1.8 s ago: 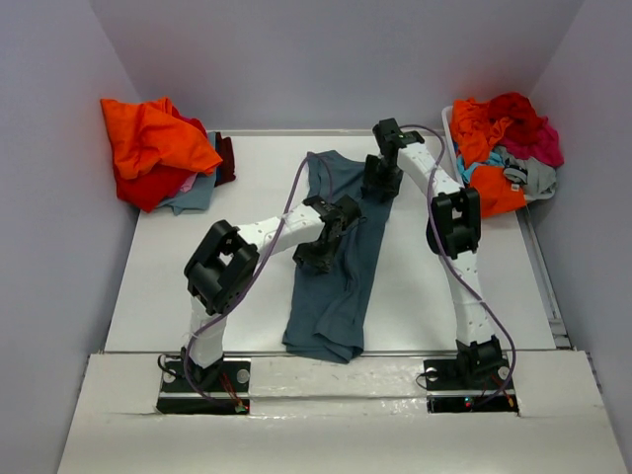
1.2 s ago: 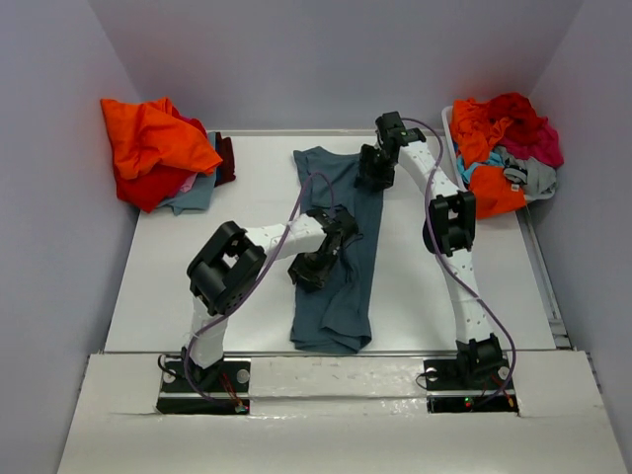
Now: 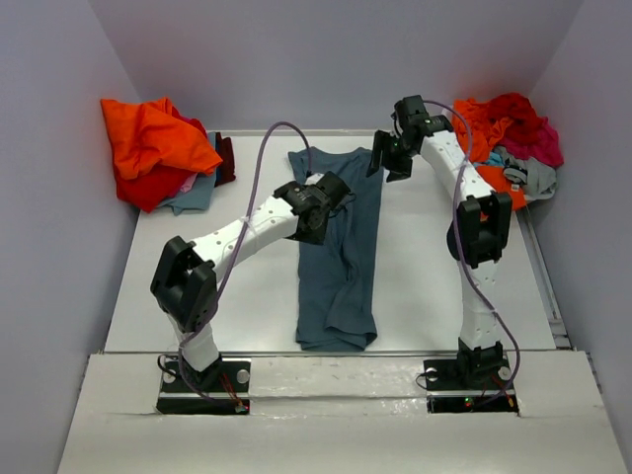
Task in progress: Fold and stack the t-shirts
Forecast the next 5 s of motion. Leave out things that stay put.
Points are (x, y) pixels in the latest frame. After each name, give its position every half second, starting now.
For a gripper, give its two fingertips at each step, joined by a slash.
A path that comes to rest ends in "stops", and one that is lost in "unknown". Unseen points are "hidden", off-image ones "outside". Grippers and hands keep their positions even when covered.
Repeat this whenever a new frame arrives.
robot's left gripper: (294, 237)/(310, 241) (275, 222)/(292, 223) (279, 221)/(295, 220) (278, 231)/(294, 231) (276, 234)/(293, 234) (275, 236)/(291, 236) (274, 238)/(290, 238) (270, 237)/(286, 237) (269, 236)/(285, 235) (265, 237)/(281, 236) (263, 236)/(279, 236)
robot's right gripper: (366, 175)/(385, 180) (362, 244)/(378, 245) (351, 288)/(366, 287) (337, 316)/(352, 314) (326, 329)/(341, 326) (325, 332)/(339, 329) (319, 325)/(333, 322) (324, 327)/(337, 325) (324, 326)/(336, 324) (324, 327)/(335, 324) (328, 324)/(329, 323)

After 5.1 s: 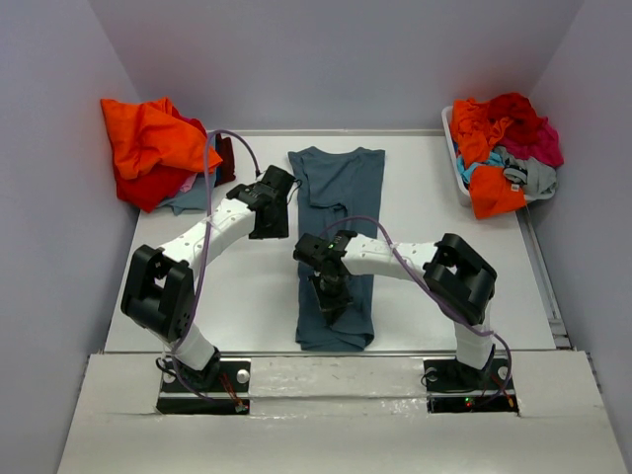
robot's left gripper: (263, 236)/(279, 236) (263, 236)/(279, 236) (264, 237)/(280, 236) (265, 238)/(281, 238) (288, 264)/(304, 267) (284, 304)/(300, 308) (286, 334)/(302, 338) (292, 342)/(307, 347) stops
robot's right gripper: (328, 324)/(329, 323) (330, 318)/(331, 318) (348, 320)/(349, 320) (362, 320)/(363, 320) (369, 321)/(369, 321) (366, 322)/(366, 322) (365, 322)/(365, 322) (364, 321)/(364, 321) (363, 320)/(364, 320) (363, 320)/(363, 320) (345, 318)/(345, 318)

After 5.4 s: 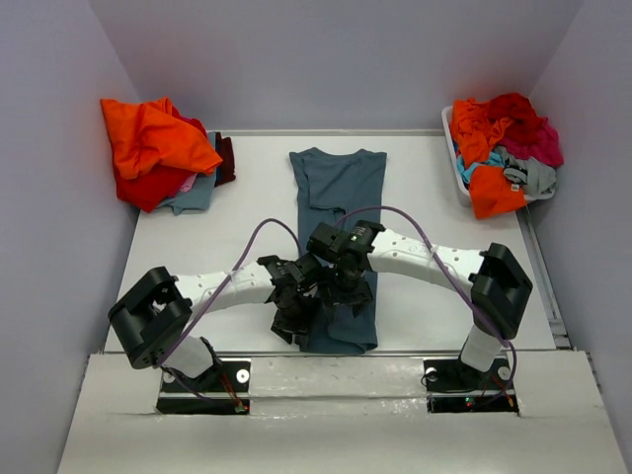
slate blue t-shirt: (338, 248) (338, 248) (338, 248) (338, 248) (338, 248) (338, 248) (337, 244) (337, 229) (336, 221) stops
robot's left gripper: (292, 342)/(308, 345) (295, 330)/(310, 334) (291, 292)/(307, 293) (304, 252)/(319, 252) (307, 207)/(322, 206) (302, 209)/(316, 207) (303, 206)/(317, 204) (296, 191)/(310, 188) (294, 187)/(309, 184) (301, 176)/(318, 174) (291, 244)/(310, 244)
robot's right gripper: (327, 320)/(352, 316) (342, 326)/(368, 323) (350, 314)/(377, 315) (354, 251)/(377, 258) (351, 203)/(370, 212) (351, 199)/(368, 207) (348, 205)/(365, 213) (353, 186)/(369, 195) (359, 184)/(376, 194) (362, 180)/(381, 188) (365, 252)/(386, 256)

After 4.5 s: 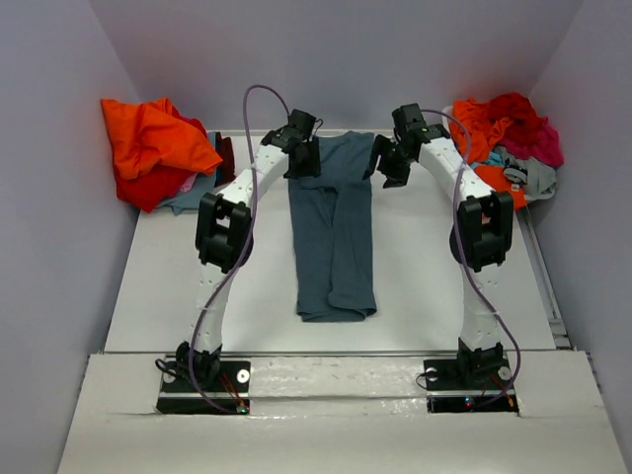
robot's left gripper: (299, 177)/(316, 176) (293, 239)/(312, 239) (290, 275)/(309, 277) (292, 289)/(311, 291) (294, 289)/(313, 291) (294, 289)/(313, 290) (286, 286)/(306, 286) (283, 277)/(302, 276) (283, 277)/(302, 276) (284, 278)/(303, 277) (283, 283)/(302, 284)
robot's right gripper: (363, 178)/(382, 186) (363, 250)/(384, 254) (357, 283)/(379, 285) (352, 306)/(375, 306) (346, 321)/(367, 320) (324, 302)/(345, 301) (319, 299)/(340, 297) (321, 304)/(339, 302) (331, 301)/(333, 300) (341, 299)/(342, 299) (356, 301)/(357, 301)

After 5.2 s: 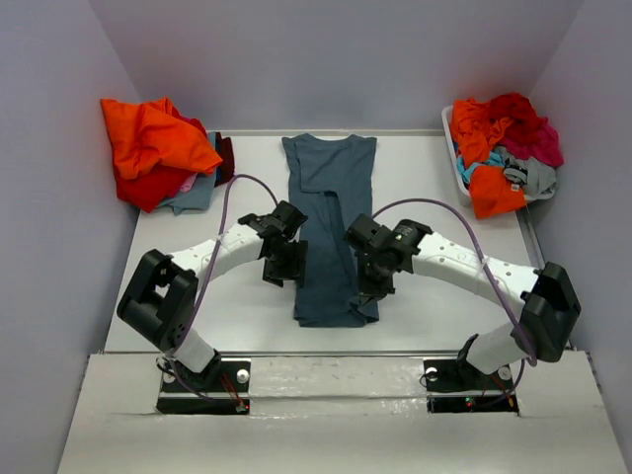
robot's left gripper: (284, 284)/(303, 285) (287, 287)/(305, 289) (301, 293)/(319, 299) (301, 293)/(319, 299) (300, 293)/(318, 299) (299, 292)/(317, 299) (289, 289)/(307, 293) (286, 286)/(304, 290) (287, 281)/(306, 285) (284, 285)/(303, 288) (281, 296)/(300, 299)
robot's right gripper: (361, 303)/(362, 303) (372, 307)/(373, 307) (366, 291)/(366, 291) (359, 287)/(359, 287) (372, 307)/(372, 307) (359, 307)/(359, 307) (345, 301)/(345, 301) (335, 312)/(335, 312) (333, 331)/(351, 327) (318, 314)/(344, 308) (344, 328)/(372, 325)

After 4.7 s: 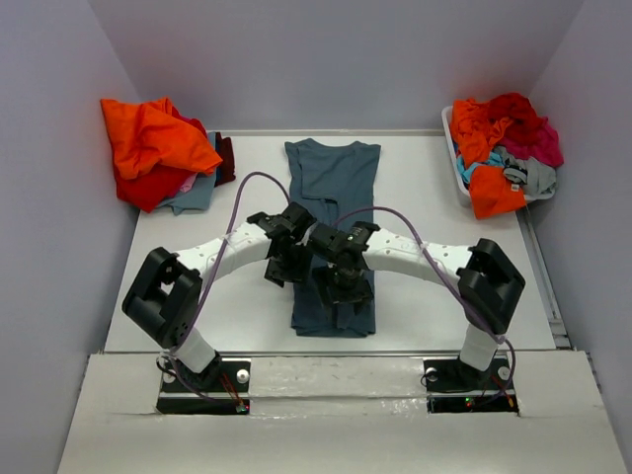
robot's left gripper: (285, 285)/(303, 289) (281, 305)/(300, 308) (288, 317)/(306, 318) (293, 328)/(310, 326) (293, 334)/(310, 330) (300, 329)/(316, 324) (298, 329)/(312, 323) (299, 329)/(308, 325) (302, 328)/(302, 328) stops
robot's right gripper: (328, 318)/(354, 313) (350, 323)/(377, 323) (352, 319)/(378, 324) (353, 321)/(377, 328) (349, 319)/(372, 328) (351, 320)/(373, 330) (354, 322)/(370, 329) (353, 322)/(367, 328) (359, 324)/(365, 327) (360, 322)/(363, 323) (364, 319)/(366, 319)

